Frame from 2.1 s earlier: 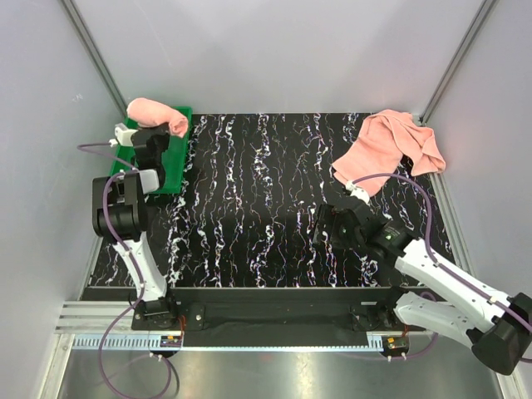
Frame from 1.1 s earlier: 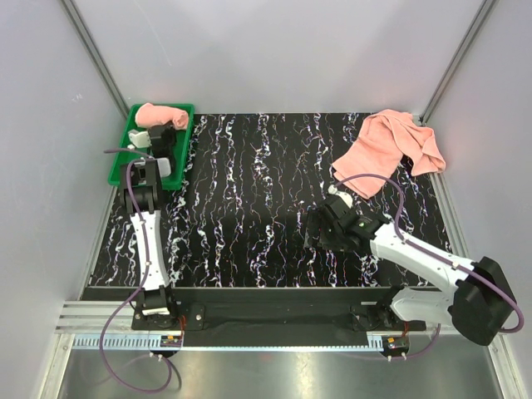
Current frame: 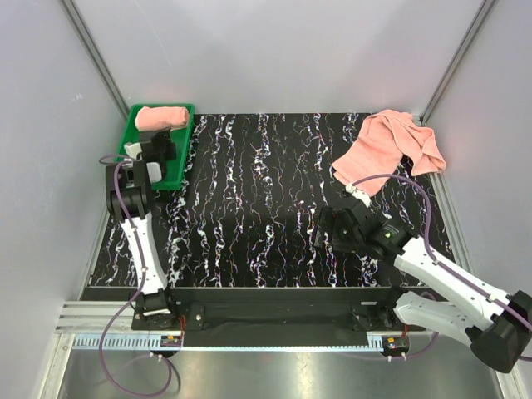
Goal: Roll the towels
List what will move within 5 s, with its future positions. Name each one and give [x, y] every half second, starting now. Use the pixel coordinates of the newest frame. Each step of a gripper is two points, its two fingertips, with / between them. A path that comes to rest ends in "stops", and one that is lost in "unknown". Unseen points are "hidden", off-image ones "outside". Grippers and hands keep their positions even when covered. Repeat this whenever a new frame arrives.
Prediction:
large loose pink towel: [387, 150] [387, 150] [387, 150] [387, 150] [387, 150] [387, 150] [385, 150] [352, 169] [318, 225] [318, 235] [318, 245]
robot's left gripper: [172, 143]/[168, 128] [159, 121]/[157, 106] [177, 143]/[192, 135] [173, 185]/[192, 182] [171, 188]/[191, 185] [170, 188]/[190, 185] [170, 190]/[190, 187] [168, 191]/[189, 187] [174, 191]/[194, 189] [189, 210]/[209, 208] [216, 253]/[235, 251]
robot's right gripper: [313, 239]/[340, 244] [321, 219]/[351, 224] [348, 183]/[374, 195] [341, 162]/[361, 170] [321, 162]/[340, 165] [332, 168]/[337, 168] [329, 168]/[329, 168] [272, 198]/[272, 198] [313, 272]/[328, 273] [298, 245]/[328, 248] [356, 178]/[379, 193]

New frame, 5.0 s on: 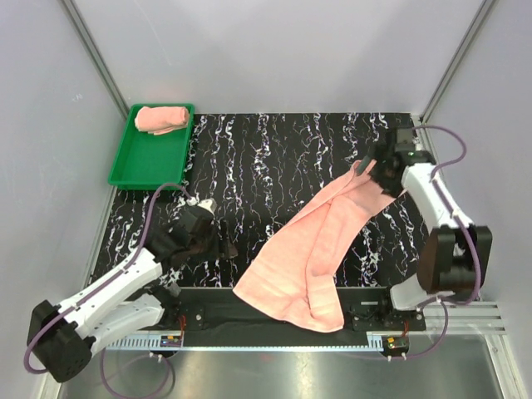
large loose pink towel: [318, 246] [318, 246] [319, 246] [319, 245] [321, 243] [329, 239] [329, 241] [329, 241] [332, 238] [329, 239] [323, 237]
robot's left gripper: [216, 254]/[236, 252] [219, 262]/[237, 259] [218, 269]/[236, 266] [220, 267]/[238, 264] [221, 269]/[239, 267] [238, 287]/[257, 287] [233, 295]/[245, 295] [236, 288]/[236, 288] [224, 272]/[234, 271] [230, 277]/[247, 279] [248, 281]/[248, 281]
robot's right gripper: [360, 175]/[382, 191] [395, 168]/[403, 181] [387, 165]/[392, 175] [379, 168]/[380, 169] [391, 152]/[391, 152] [401, 144]/[401, 144] [405, 145]/[405, 145] [405, 149]/[405, 149] [409, 145]/[409, 145] [408, 149]/[408, 149] [407, 151]/[407, 151]

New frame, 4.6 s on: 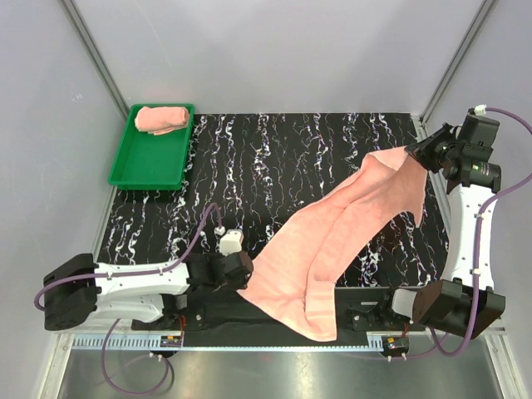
large loose pink towel: [328, 239] [321, 236] [311, 233] [294, 233] [297, 229] [299, 225] [297, 224] [297, 223] [300, 219] stops
robot's left gripper: [236, 278]/[247, 279] [247, 281]/[247, 281] [212, 232]/[212, 232] [193, 187]/[193, 187] [215, 172]/[215, 172] [200, 173]/[204, 172] [181, 185]/[209, 177] [191, 222]/[217, 214] [196, 221]/[221, 213] [197, 207]/[222, 201] [207, 192]/[231, 185]
robot's right gripper: [408, 149]/[408, 149] [407, 151]/[407, 151] [414, 156]/[414, 156] [401, 175]/[401, 175] [393, 183]/[396, 188] [396, 176]/[408, 195] [387, 173]/[399, 189] [373, 181]/[381, 193] [378, 170]/[385, 181] [382, 168]/[391, 181] [398, 152]/[415, 170]

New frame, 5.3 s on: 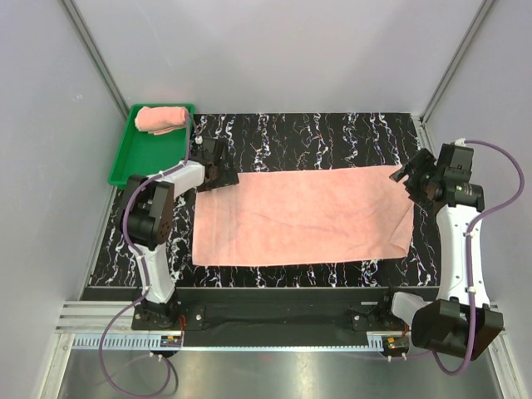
robot's left gripper: [210, 189]/[233, 183] [206, 186]/[230, 179] [182, 221]/[207, 209] [184, 254]/[203, 241] [186, 255]/[202, 242] [189, 254]/[200, 245] [193, 248]/[193, 248] [196, 214]/[196, 214] stops
robot's right gripper: [392, 176]/[410, 195] [394, 180]/[412, 199] [387, 187]/[404, 206] [383, 188]/[401, 207] [383, 189]/[400, 207] [382, 189]/[400, 207] [384, 191]/[404, 211] [409, 218]/[421, 245] [405, 224]/[412, 244] [381, 221]/[394, 241] [388, 227]/[404, 249]

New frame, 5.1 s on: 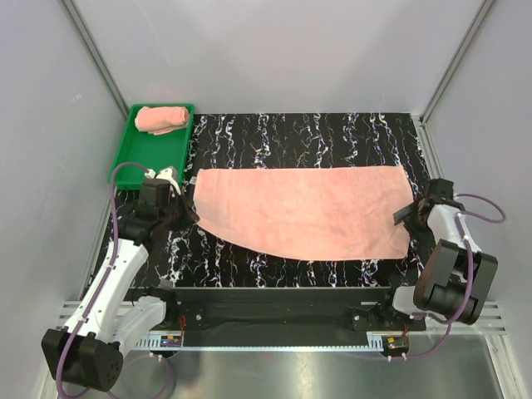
large loose pink towel: [306, 211] [306, 211] [307, 212] [310, 213] [314, 216] [316, 218] [316, 218] [316, 218] [317, 219] [326, 224] [326, 224]
robot's right gripper: [398, 225]/[413, 248] [408, 210]/[417, 226] [388, 224]/[388, 224] [407, 236]/[407, 236] [412, 239]/[413, 240] [435, 238]/[436, 242] [411, 216]/[421, 233] [416, 224]/[424, 237] [420, 237]/[420, 237] [447, 229]/[450, 244] [391, 219]/[391, 219]

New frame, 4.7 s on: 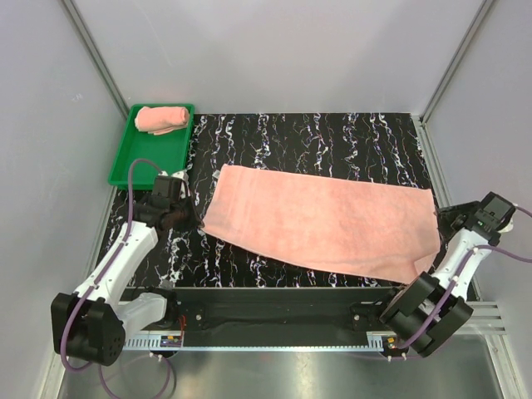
robot's right gripper: [436, 213]/[439, 227] [393, 232]/[393, 232] [421, 251]/[421, 251] [425, 257]/[425, 257] [408, 233]/[408, 233] [416, 254]/[416, 254] [430, 280]/[430, 280] [448, 238]/[453, 266] [435, 251]/[438, 278] [451, 258]/[449, 283] [435, 246]/[435, 270]

